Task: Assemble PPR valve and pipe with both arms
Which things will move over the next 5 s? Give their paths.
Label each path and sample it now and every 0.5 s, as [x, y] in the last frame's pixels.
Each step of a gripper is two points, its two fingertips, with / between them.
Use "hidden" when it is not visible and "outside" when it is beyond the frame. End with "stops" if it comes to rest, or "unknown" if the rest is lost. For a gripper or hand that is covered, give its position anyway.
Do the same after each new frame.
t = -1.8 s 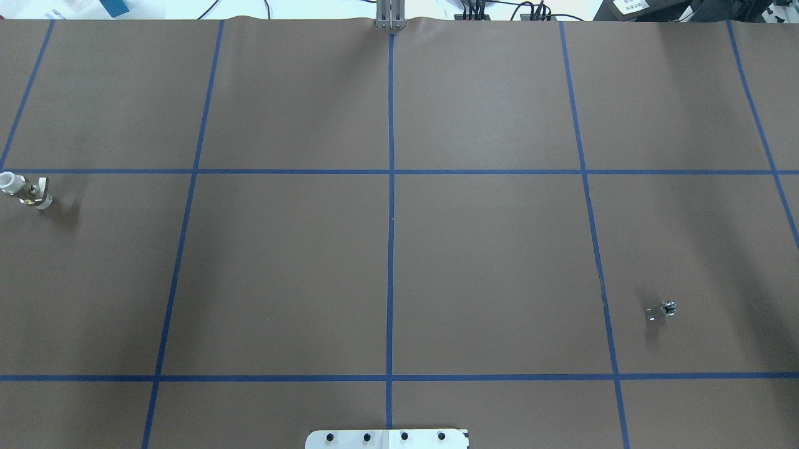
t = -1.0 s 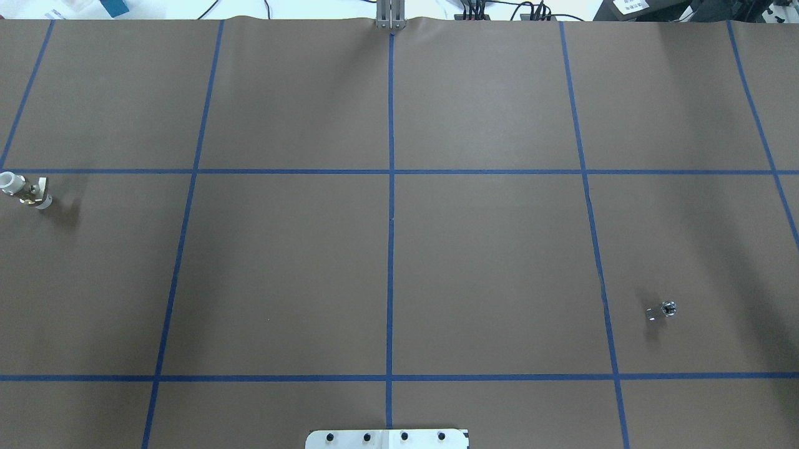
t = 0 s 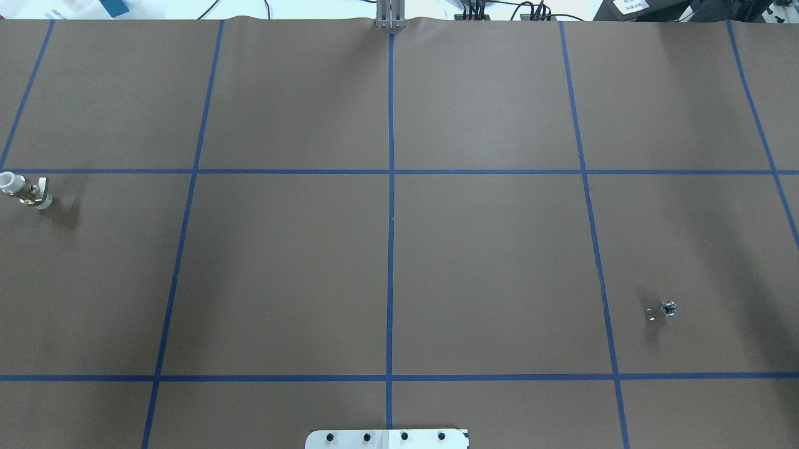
white and brass PPR valve: [26, 191] [26, 191] [26, 191] [26, 191] [26, 191] [26, 191] [26, 191] [26, 191] [26, 191] [35, 179] [59, 162]
robot's left gripper: outside outside outside outside outside outside outside/[15, 184] outside/[21, 186] outside/[24, 187] [8, 176]/[25, 180] [43, 138]/[62, 142]

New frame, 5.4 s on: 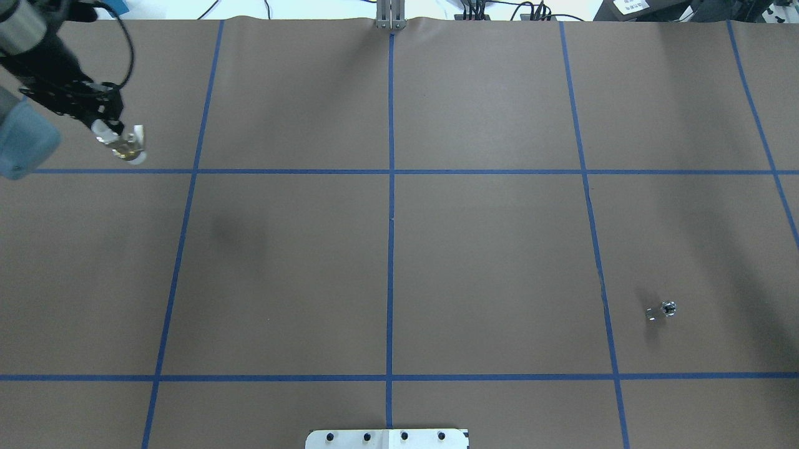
white and brass PPR valve: [120, 142] [212, 155] [305, 169] [373, 181] [380, 188] [387, 196] [390, 200] stops
robot's left gripper: [176, 140]/[196, 141] [317, 160]/[338, 160] [349, 166]/[369, 165] [360, 170]/[379, 169] [370, 180]/[390, 179] [377, 189]/[395, 189] [377, 190]/[395, 190] [377, 190]/[395, 190] [377, 191]/[395, 191] [374, 192]/[398, 192] [369, 190]/[404, 190]

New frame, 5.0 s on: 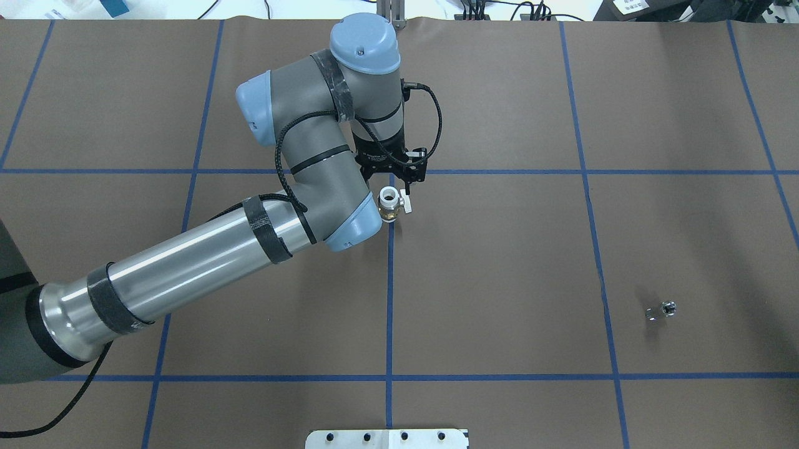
small chrome pipe fitting: [662, 311] [662, 311] [662, 311] [662, 311] [662, 311] [662, 311] [662, 311] [662, 311] [618, 279] [553, 231] [487, 184]
robot's left gripper: [369, 189]/[404, 189] [329, 171]/[375, 170] [251, 167]/[301, 166] [229, 165]/[278, 166] [227, 166]/[276, 167] [227, 166]/[276, 167] [226, 166]/[275, 168] [226, 167]/[275, 168] [228, 167]/[277, 168] [215, 166]/[263, 169] [173, 162]/[219, 171]
robot's right gripper: outside [777, 176]/outside [681, 225]/[728, 233] [635, 276]/[683, 278] [646, 303]/[693, 302] [646, 306]/[692, 305] [640, 305]/[683, 304] [651, 306]/[672, 306] [654, 304]/[670, 304] [599, 245]/[614, 247] [483, 176]/[501, 179]

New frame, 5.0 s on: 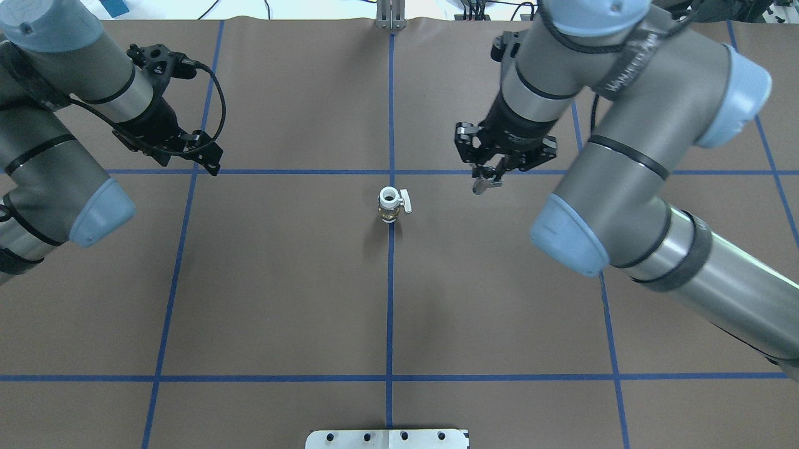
small chrome pipe fitting: [483, 181] [426, 163] [388, 156] [384, 167] [383, 173] [383, 176] [384, 179] [386, 182] [387, 187] stops
robot's left gripper: [170, 162]/[216, 170] [131, 152]/[175, 162] [119, 152]/[164, 162] stops
robot's right gripper: [477, 174]/[495, 176] [396, 145]/[413, 148] [382, 154]/[399, 156] [382, 164]/[398, 166] [380, 173]/[396, 175] [380, 176]/[397, 177] [380, 180]/[396, 181] [382, 181]/[398, 183] stops

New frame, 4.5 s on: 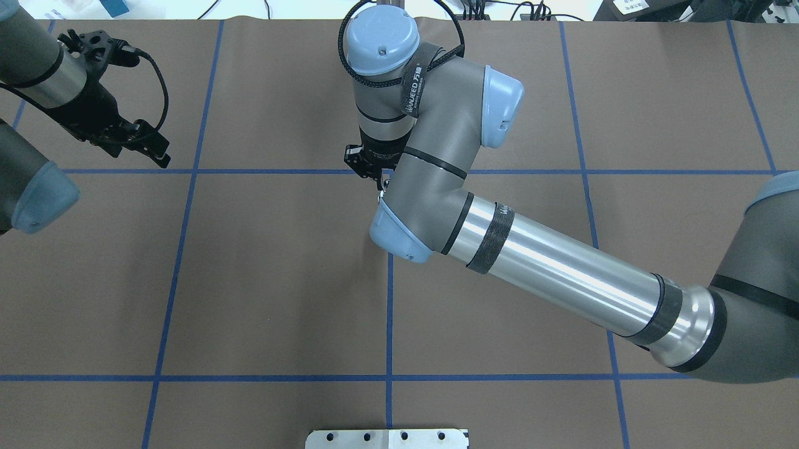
robot's left gripper: [120, 153]/[165, 163] [120, 153]/[165, 163] [120, 153]/[165, 163] [113, 151]/[158, 161] [27, 152]/[74, 166] outside outside stops
robot's right gripper: [382, 186]/[398, 187] [378, 185]/[401, 187] [363, 173]/[412, 177] [432, 169]/[484, 176] [582, 162]/[633, 164] [772, 172]/outside outside outside outside outside outside

